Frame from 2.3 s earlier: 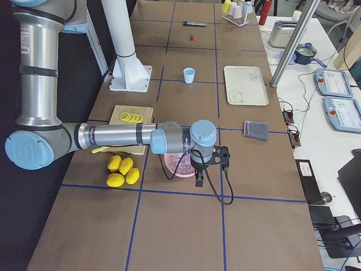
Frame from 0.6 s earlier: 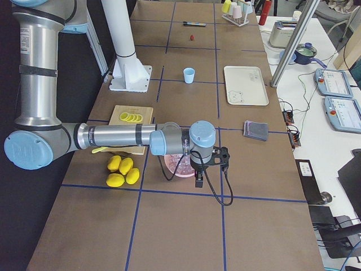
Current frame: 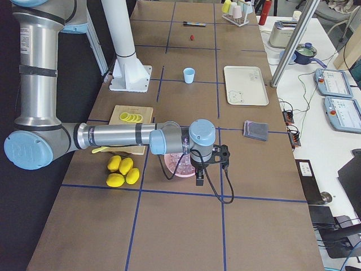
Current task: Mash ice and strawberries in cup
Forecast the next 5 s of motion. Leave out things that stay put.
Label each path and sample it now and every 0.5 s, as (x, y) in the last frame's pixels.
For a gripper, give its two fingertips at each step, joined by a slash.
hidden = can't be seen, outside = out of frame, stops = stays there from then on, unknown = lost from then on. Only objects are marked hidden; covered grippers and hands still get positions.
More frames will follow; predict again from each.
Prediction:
clear ice cube: (189, 163) (189, 163) (189, 163) (189, 163) (189, 163) (189, 163) (189, 163) (189, 163) (189, 162) (194, 141) (198, 121)
robot's right gripper: (199, 162)/(199, 181) (199, 159)/(199, 178) (197, 146)/(199, 165) (191, 140)/(193, 156) (189, 144)/(190, 160) (189, 146)/(188, 161) (189, 148)/(188, 163) (189, 152)/(188, 165) (188, 156)/(188, 163) (190, 154)/(190, 158) (200, 131)/(200, 135)

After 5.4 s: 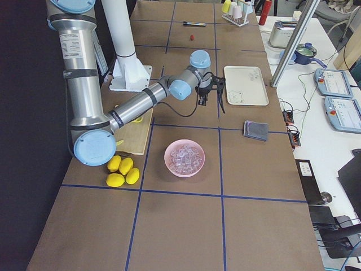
clear ice cube: (202, 105) (192, 78) (188, 72) hidden hidden hidden hidden hidden hidden hidden hidden
robot's left gripper: outside outside outside outside outside outside/(199, 1) (197, 6)/(197, 10) stops
robot's right gripper: (205, 101)/(204, 105) (197, 72)/(196, 76) (190, 68)/(188, 71) (190, 68)/(188, 71) (190, 67)/(188, 71) (194, 61)/(188, 72) (201, 73)/(195, 85) (195, 109)/(191, 122) (190, 137)/(186, 150) (192, 143)/(183, 156) (192, 147)/(183, 160)

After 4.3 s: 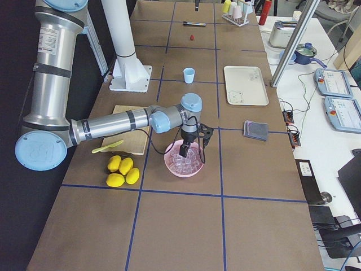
clear ice cube: (172, 160) (172, 160) (172, 160) (172, 160) (172, 160) (172, 160) (172, 160) (172, 160) (172, 160) (172, 160) (175, 152)
robot's right gripper: (191, 142)/(184, 156) (192, 144)/(183, 157) (193, 148)/(182, 160) (190, 155)/(177, 165) (190, 159)/(176, 168) (191, 155)/(177, 163) (190, 155)/(176, 163) (187, 157)/(176, 163) (183, 160)/(177, 163) (182, 160)/(178, 162) (188, 156)/(184, 158)

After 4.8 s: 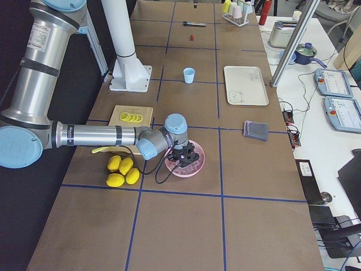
clear ice cube: (172, 160) (180, 138) (188, 116) (189, 89) (187, 69) hidden hidden hidden hidden hidden hidden
robot's right gripper: (184, 159)/(181, 161) (197, 145)/(193, 147) (200, 114)/(197, 117) (196, 80)/(194, 83) (189, 65)/(188, 68) (188, 66)/(187, 69) (189, 68)/(186, 72) (198, 66)/(192, 76) (202, 95)/(196, 107) (194, 132)/(189, 145) (191, 144)/(186, 158)

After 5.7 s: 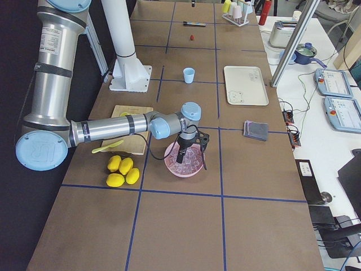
clear ice cube: hidden hidden hidden (182, 148) (189, 127) (193, 107) (190, 93) (187, 78) (185, 69) hidden hidden
robot's right gripper: (184, 148)/(180, 162) (183, 149)/(179, 162) (183, 151)/(180, 160) (182, 152)/(180, 156) (186, 137)/(185, 141) (199, 97)/(197, 101) (197, 68)/(194, 71) (191, 66)/(189, 69) (189, 67)/(187, 69) (190, 65)/(186, 70) (196, 61)/(188, 70)

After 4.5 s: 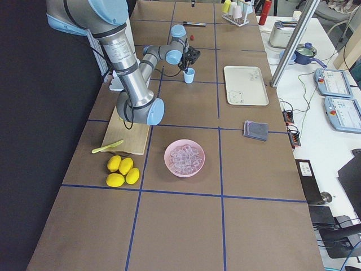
robot's left gripper: (193, 3)/(192, 7) (193, 4)/(192, 8) (194, 14)/(194, 19) (195, 29)/(195, 34) (194, 34)/(194, 39) (193, 34)/(193, 39) (193, 35)/(193, 40) (193, 36)/(193, 40) (192, 37)/(193, 39) (193, 38)/(194, 39) (195, 48)/(196, 49)
robot's right gripper: (190, 65)/(186, 70) (196, 61)/(189, 71) (202, 69)/(193, 80) (203, 74)/(194, 86) (204, 78)/(195, 89) (204, 78)/(196, 89) (204, 78)/(196, 90) (204, 79)/(196, 90) (204, 78)/(196, 90) (205, 78)/(197, 89) (208, 79)/(199, 90)

